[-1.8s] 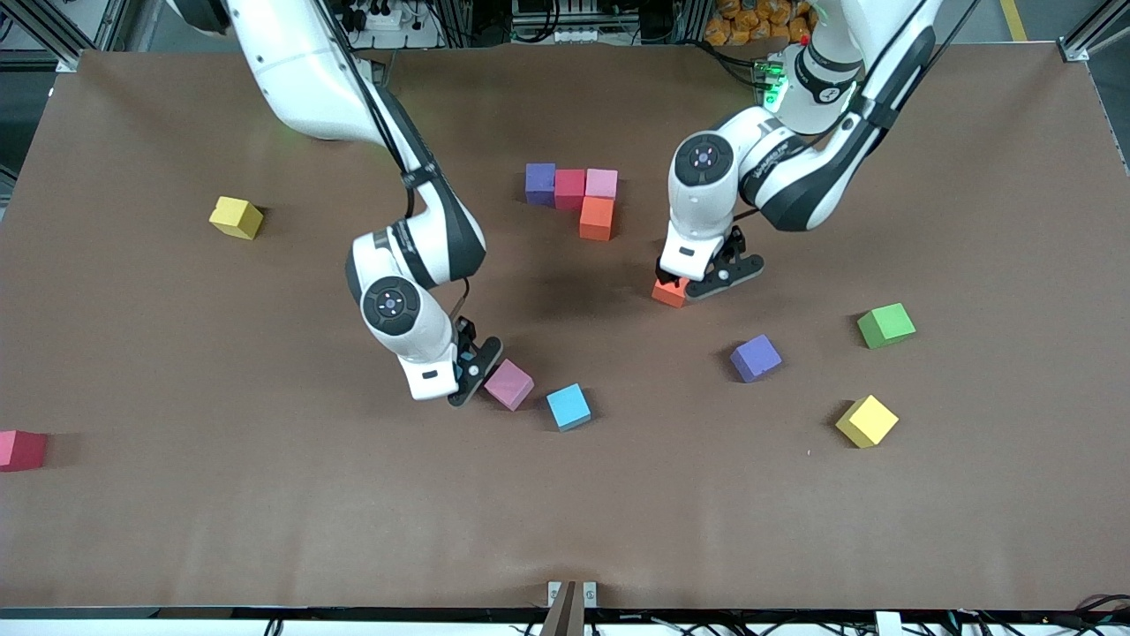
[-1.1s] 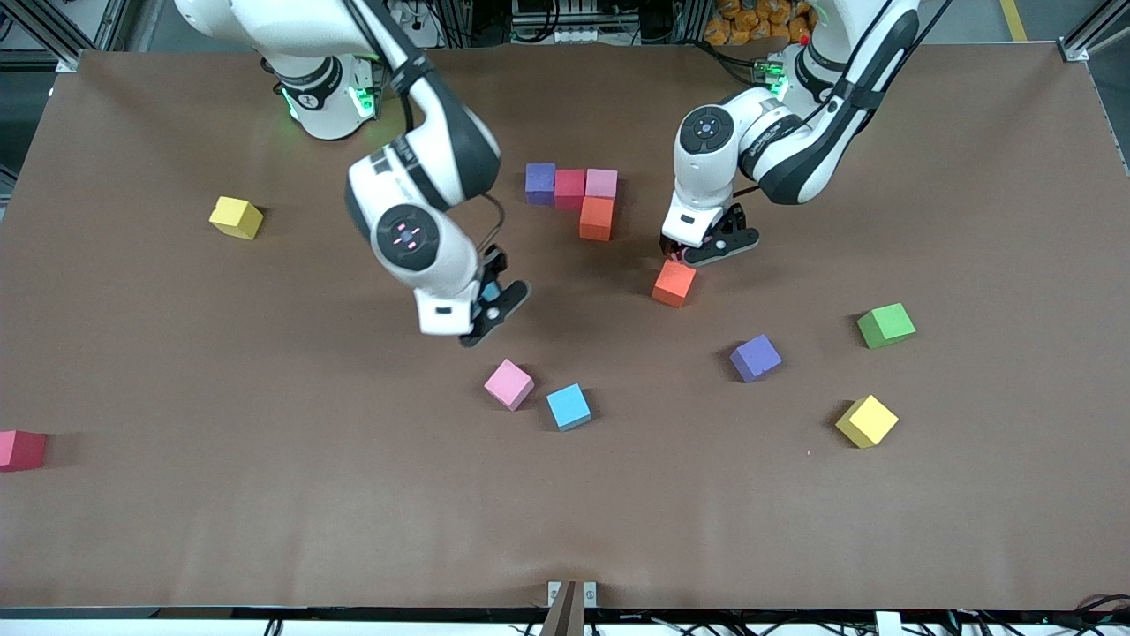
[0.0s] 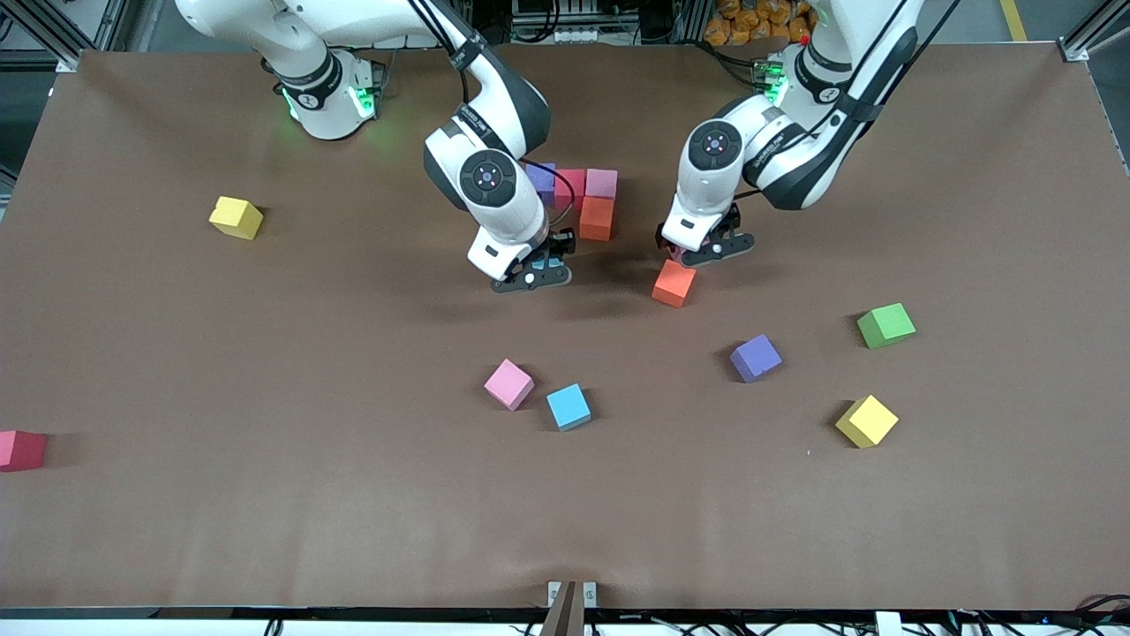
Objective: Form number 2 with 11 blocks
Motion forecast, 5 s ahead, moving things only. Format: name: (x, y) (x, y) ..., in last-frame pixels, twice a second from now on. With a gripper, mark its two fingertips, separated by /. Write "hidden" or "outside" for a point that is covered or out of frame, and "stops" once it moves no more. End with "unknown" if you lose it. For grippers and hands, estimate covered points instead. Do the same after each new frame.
pink block: (682, 247) (684, 250) (687, 253) (689, 254) (689, 255) (692, 260) (699, 270) (709, 277) stops
robot's left gripper: (673, 249)/(716, 236) (682, 253)/(723, 239) (679, 252)/(721, 237) (683, 250)/(711, 240) (682, 253)/(709, 242) (685, 259)/(709, 244) (696, 273)/(720, 253) (702, 278)/(724, 256) (711, 286)/(733, 263) stops
robot's right gripper: (530, 262)/(559, 257) (550, 259)/(577, 255) (555, 263)/(582, 262) (564, 265)/(591, 266) (573, 259)/(600, 261) (579, 256)/(606, 258) (579, 256)/(606, 258) (583, 251)/(610, 253) (583, 251)/(610, 252) (576, 250)/(616, 251) (576, 248)/(619, 250)

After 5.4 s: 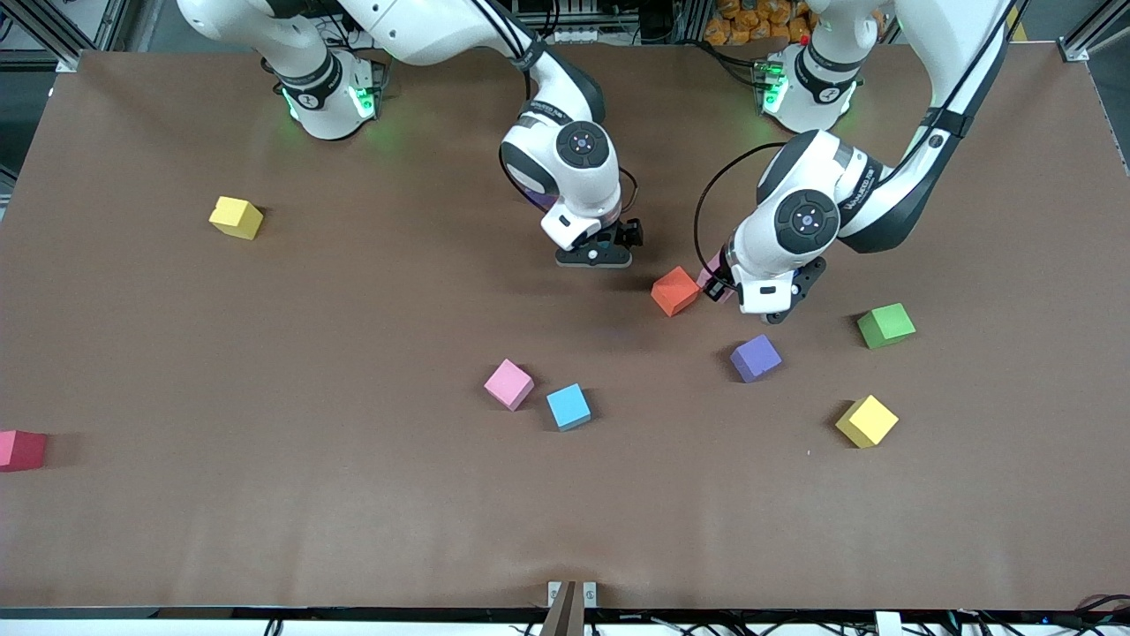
pink block: (717, 279) (716, 279) (692, 274) (656, 269) (614, 258) (587, 251) (571, 255) (560, 255) stops
robot's left gripper: (712, 286)/(732, 261) (711, 288)/(729, 262) (689, 281)/(705, 254) (652, 282)/(664, 253) (609, 266)/(618, 236) (585, 255)/(589, 225) (570, 266)/(571, 236) (558, 267)/(558, 237) stops
robot's right gripper: (581, 249)/(626, 250) (564, 265)/(611, 263) (534, 289)/(583, 282) (484, 346)/(529, 321) (487, 375)/(523, 341) (482, 399)/(520, 366) (490, 405)/(528, 372) (494, 408)/(530, 375) (488, 412)/(521, 379) (493, 409)/(516, 387) (493, 408)/(515, 387)

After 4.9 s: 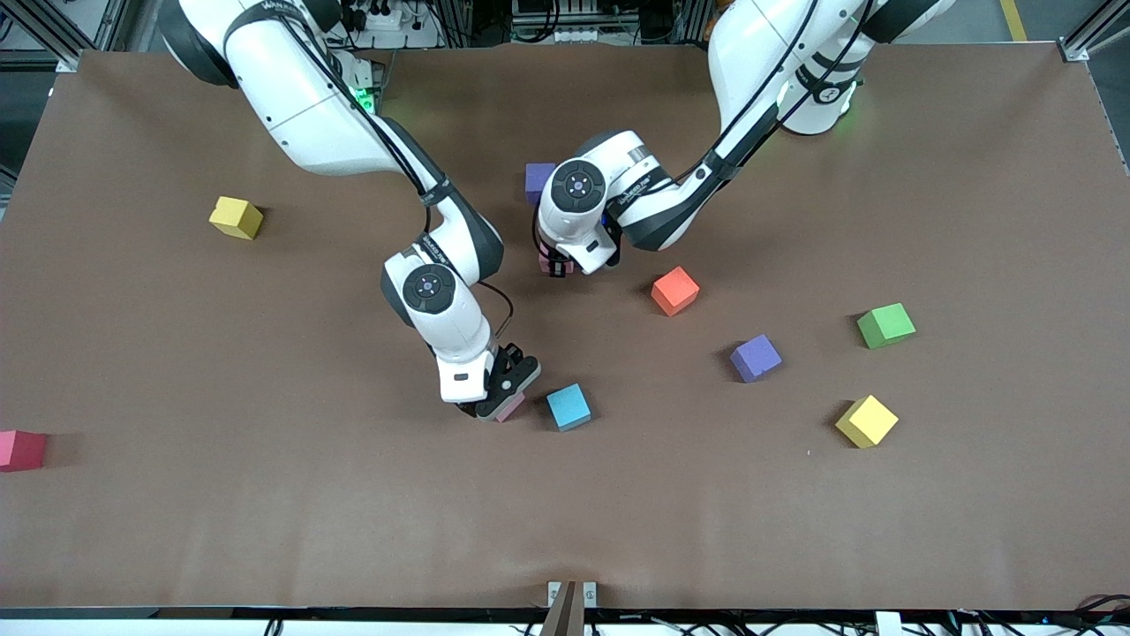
pink block: (501, 396) (494, 388) (485, 381) (479, 380) (474, 384) (469, 383) (467, 373) (469, 360) (485, 331) (503, 287) (515, 258)
robot's left gripper: (554, 265)/(555, 237) (557, 260)/(559, 232) (559, 258)/(561, 231) (559, 257)/(561, 230) (561, 257)/(563, 227) (560, 258)/(562, 223) (565, 248)/(568, 212) (614, 274)/(619, 236) (699, 327)/(705, 288) (722, 337)/(736, 299) (755, 347)/(775, 313)
robot's right gripper: (491, 411)/(513, 390) (498, 403)/(516, 379) (483, 398)/(500, 372) (478, 399)/(492, 371) (473, 399)/(480, 369) (471, 397)/(475, 367) (471, 385)/(473, 355) (471, 374)/(468, 345) (492, 342)/(488, 314) (508, 289)/(508, 262) (514, 274)/(515, 248)

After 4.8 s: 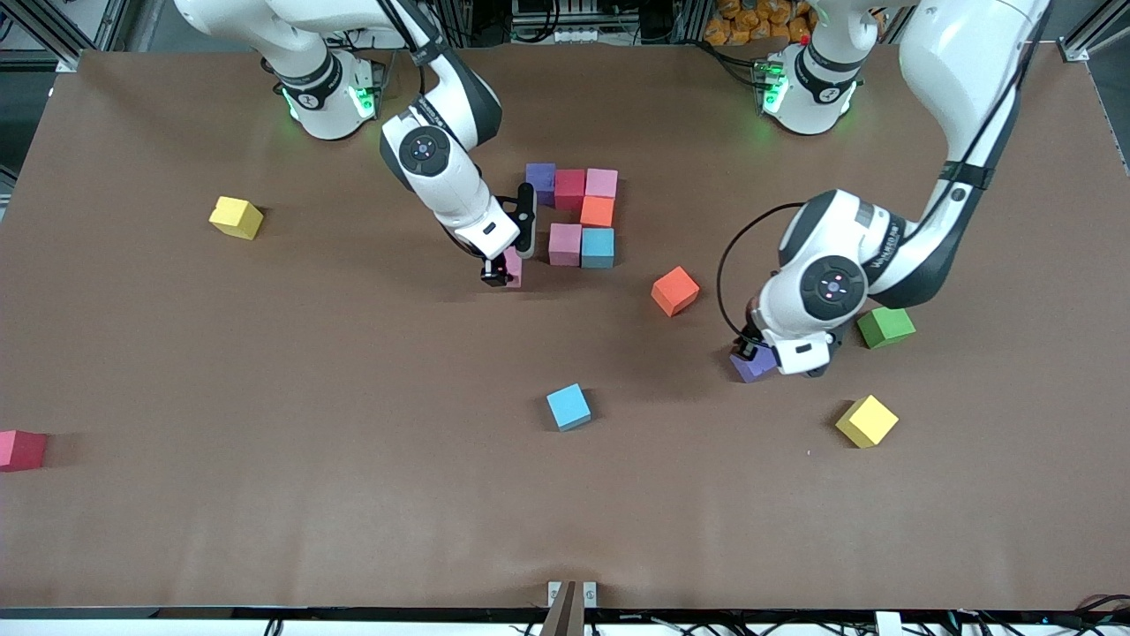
pink block: (505, 269) (526, 247) (524, 245) (525, 242) (529, 239) (533, 236) (533, 235) (533, 237) stops
robot's left gripper: (740, 343)/(758, 307) (765, 350)/(786, 317) (758, 355)/(780, 323) (758, 367)/(780, 336) (758, 377)/(780, 347) (747, 380)/(773, 353) (744, 376)/(772, 352) (741, 376)/(769, 351) (743, 368)/(772, 344) stops
robot's right gripper: (508, 279)/(509, 253) (531, 259)/(532, 234) (528, 256)/(529, 231) (529, 252)/(530, 228) (533, 249)/(534, 224) stops

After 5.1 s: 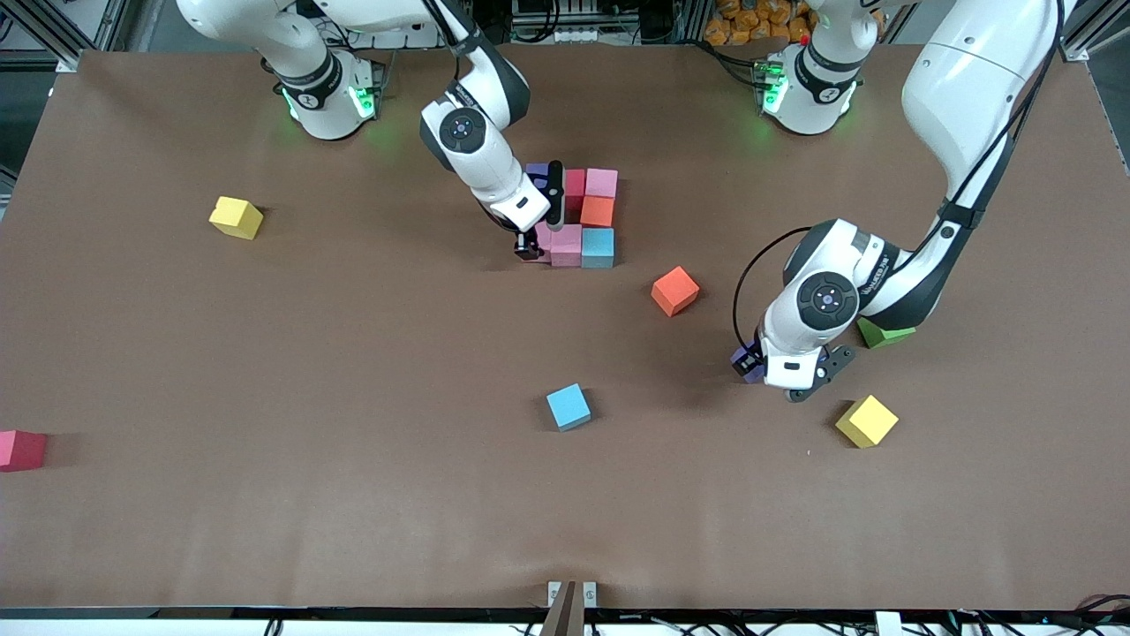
purple block: (756, 359) (755, 360) (758, 362) (764, 366) (767, 370) (754, 368) (720, 351) (677, 327) (639, 313) (605, 305) (583, 302)
robot's left gripper: (746, 365)/(775, 340) (742, 366)/(771, 342) (749, 371)/(774, 350) (758, 374)/(779, 356) (762, 379)/(781, 362) (752, 379)/(770, 359) (725, 365)/(741, 343) (672, 338)/(686, 315) (625, 312)/(645, 294) (592, 304)/(616, 291) (577, 308)/(602, 296)
robot's right gripper: (539, 254)/(540, 229) (539, 254)/(540, 230) (541, 257)/(543, 232) (541, 260)/(542, 235) (543, 262)/(544, 235) (542, 268)/(544, 229) (538, 275)/(542, 234) (496, 284)/(502, 237) (432, 339)/(443, 291) (390, 408)/(409, 364) (372, 420)/(404, 377)

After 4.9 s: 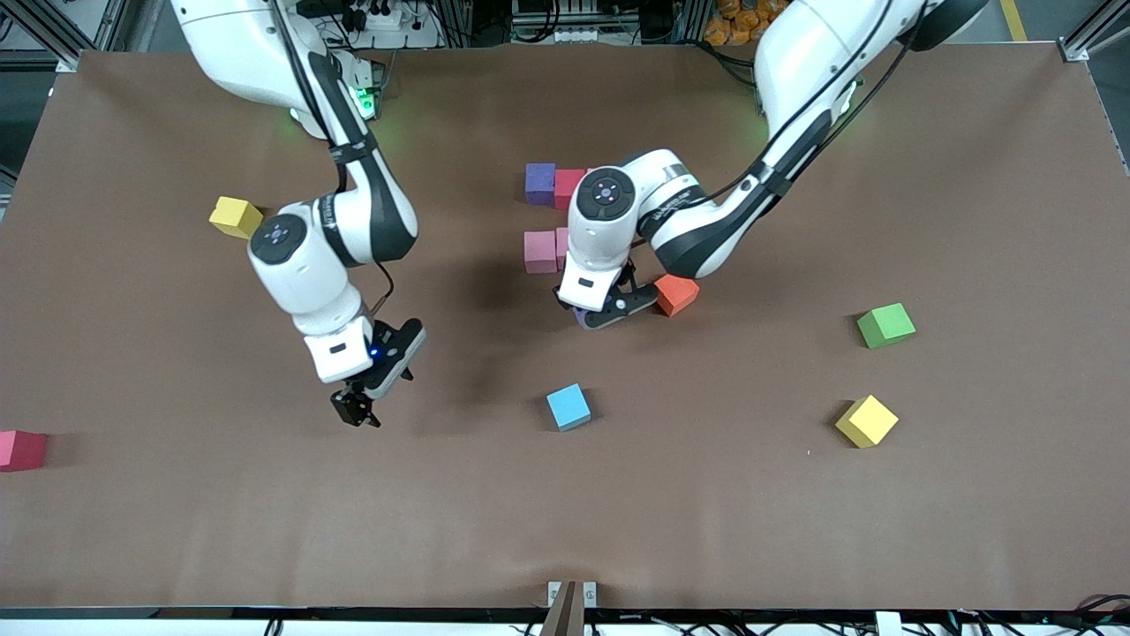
purple block: (586, 304) (575, 298) (564, 293) (557, 293) (552, 293) (547, 292) (545, 289) stops
robot's left gripper: (579, 306)/(604, 294) (564, 307)/(589, 298) (554, 297)/(580, 289) (548, 297)/(573, 290) (542, 295)/(567, 288) (536, 295)/(561, 288) (533, 292)/(558, 285) (531, 289)/(556, 282) (529, 286)/(554, 279) (523, 284)/(564, 273) (517, 286)/(560, 275)
robot's right gripper: (376, 424)/(407, 381) (375, 416)/(409, 372) (371, 413)/(407, 371) (373, 410)/(408, 367) (373, 409)/(408, 367) (373, 409)/(409, 367) (373, 408)/(409, 366) (373, 407)/(409, 365) (374, 405)/(409, 363) (375, 402)/(410, 360) (377, 396)/(412, 354)

